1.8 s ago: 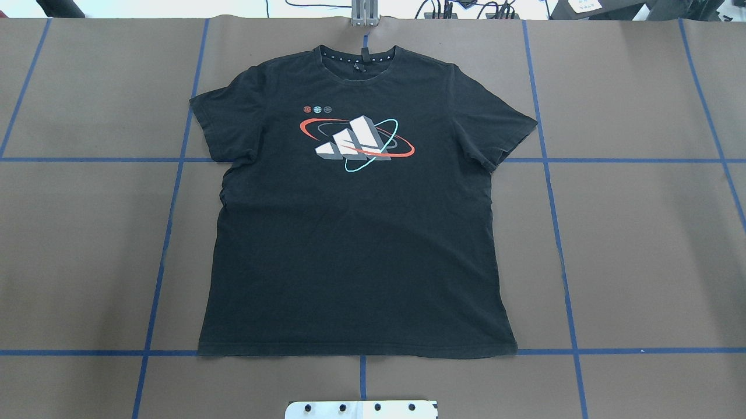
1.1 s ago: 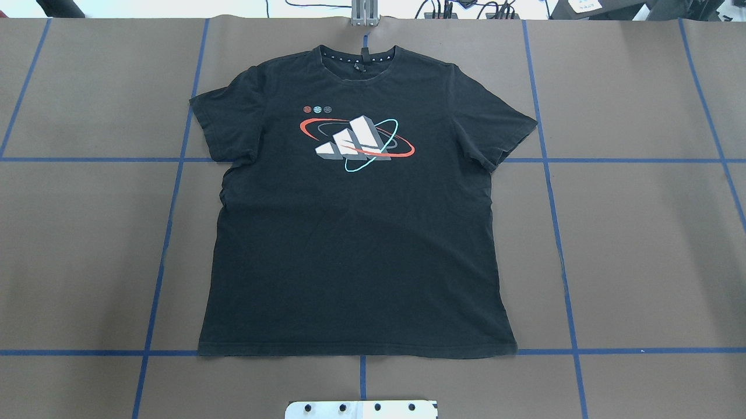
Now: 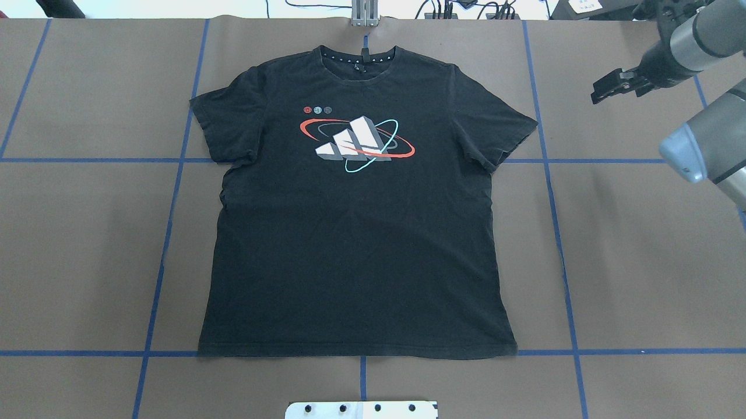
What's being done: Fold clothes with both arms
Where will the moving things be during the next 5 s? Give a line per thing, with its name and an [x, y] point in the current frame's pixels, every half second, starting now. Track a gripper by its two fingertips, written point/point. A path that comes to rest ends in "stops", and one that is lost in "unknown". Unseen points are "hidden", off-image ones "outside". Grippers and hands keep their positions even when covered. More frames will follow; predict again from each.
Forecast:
robot's right gripper: [594, 100]/[634, 93] [532, 105]/[568, 97] [509, 114]/[542, 103] [511, 121]/[541, 111] [512, 124]/[535, 116] [516, 125]/[533, 119] [518, 125]/[535, 119] [518, 127]/[536, 121] [519, 128]/[535, 123] [524, 124]/[525, 123] [513, 117]/[514, 116]

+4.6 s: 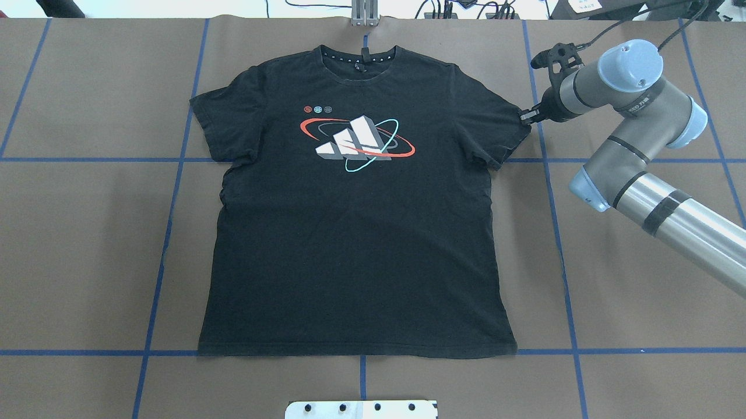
robot's left gripper: outside outside outside outside outside outside/[10, 64] [58, 71]/[90, 67] [128, 67]/[160, 62] [174, 77]/[205, 72] [189, 93]/[218, 90] [185, 95]/[212, 93]
robot's right gripper: [523, 123]/[524, 122] [505, 114]/[507, 114] [444, 109]/[445, 109] [405, 96]/[407, 96] [398, 95]/[408, 94] [382, 90]/[417, 88] [393, 94]/[437, 94] [408, 108]/[455, 113] stops

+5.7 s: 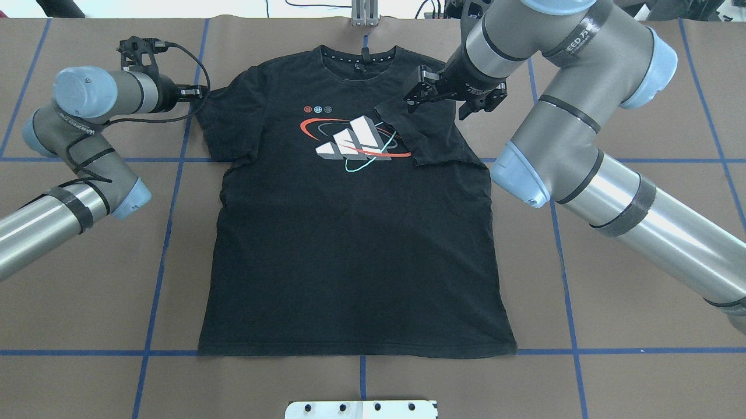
robot's left gripper: [187, 95]/[208, 94] [198, 94]/[202, 94] [201, 92]/[201, 92] [212, 82]/[212, 82] [256, 76]/[256, 76] [318, 83]/[319, 83] [320, 82]/[321, 82] [284, 102]/[311, 90] [226, 143]/[260, 127] [191, 167]/[225, 152] [188, 166]/[222, 151]
robot's right gripper: [411, 110]/[458, 116] [413, 110]/[459, 116] [414, 111]/[460, 117] [414, 111]/[461, 117] [419, 114]/[465, 119] [424, 109]/[469, 115] [426, 108]/[472, 114] [431, 115]/[476, 121] [454, 159]/[498, 166] [482, 228]/[522, 236] [490, 300]/[530, 304]

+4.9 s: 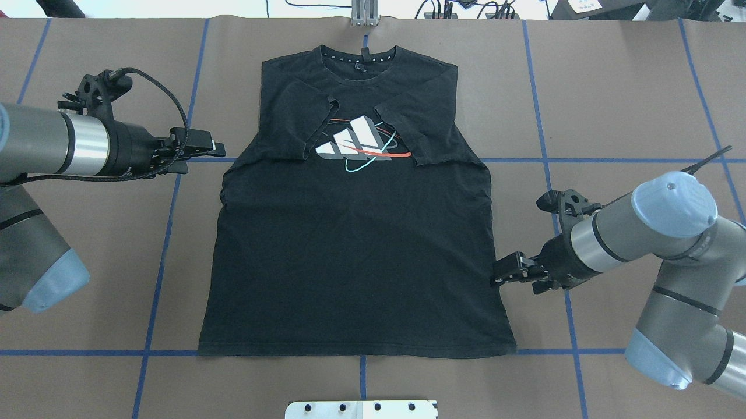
robot's left gripper: [188, 167]/[222, 152] [188, 165]/[222, 150] [188, 164]/[222, 149] [187, 165]/[221, 149] [187, 165]/[221, 150] [171, 202]/[205, 187] [177, 286]/[208, 271] [192, 330]/[223, 313] [193, 345]/[225, 329] [195, 347]/[225, 333] [208, 344]/[223, 337]
robot's right gripper: [491, 288]/[531, 293] [482, 330]/[522, 331] [481, 340]/[520, 340] [487, 345]/[511, 345] [496, 349]/[497, 349] [489, 350]/[490, 350] [482, 350]/[483, 350] stops

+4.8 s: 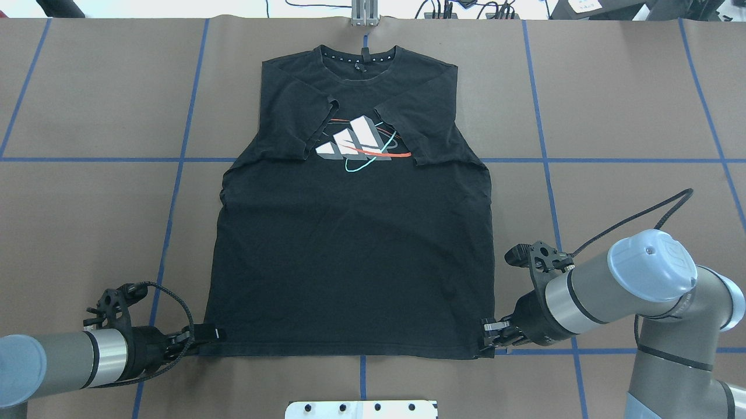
black printed t-shirt: [356, 213] [356, 213] [357, 214] [372, 247] [380, 278] [374, 280] [370, 254] [369, 230] [369, 210] [370, 194] [373, 188]
robot's left gripper: [199, 347]/[225, 334] [214, 342]/[219, 340] [213, 342]/[214, 342] [211, 368]/[212, 367] outside outside [216, 358]/[217, 357] [229, 261]/[230, 261] [237, 184]/[238, 184] [227, 148]/[228, 147] [234, 141]/[235, 141]
robot's right gripper: [480, 345]/[482, 345] [482, 345]/[483, 345] [496, 344]/[497, 344] [543, 373]/[544, 373] [568, 405]/[569, 405] [555, 397]/[556, 397] [528, 313]/[529, 313] [506, 224]/[507, 225] [489, 148]/[490, 149] [494, 108]/[495, 108] [496, 97]/[496, 97]

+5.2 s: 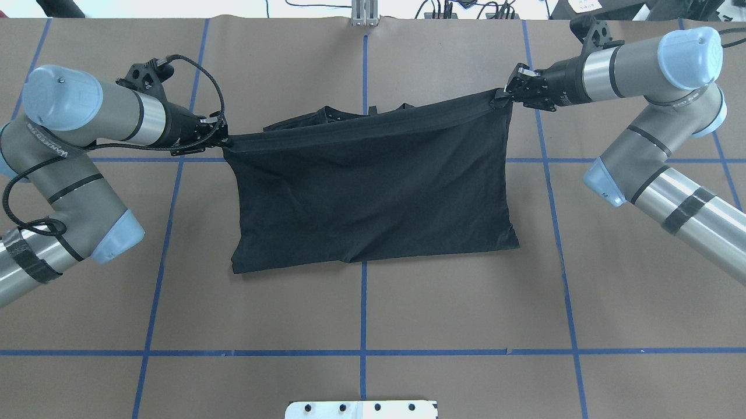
robot's left gripper: [229, 143]/[231, 142] [224, 146]/[225, 145] [236, 137]/[237, 136] [234, 127]/[236, 126] [203, 111]/[232, 93] [196, 109]/[232, 85] stops
robot's right gripper: [497, 97]/[497, 97] [503, 100]/[503, 101] [487, 96]/[488, 96] [482, 93]/[487, 97] [479, 96]/[504, 118] [496, 166]/[524, 189] [491, 225]/[520, 244] [496, 225]/[525, 244] [496, 227]/[521, 244] [495, 231]/[518, 246] [502, 240]/[506, 242]

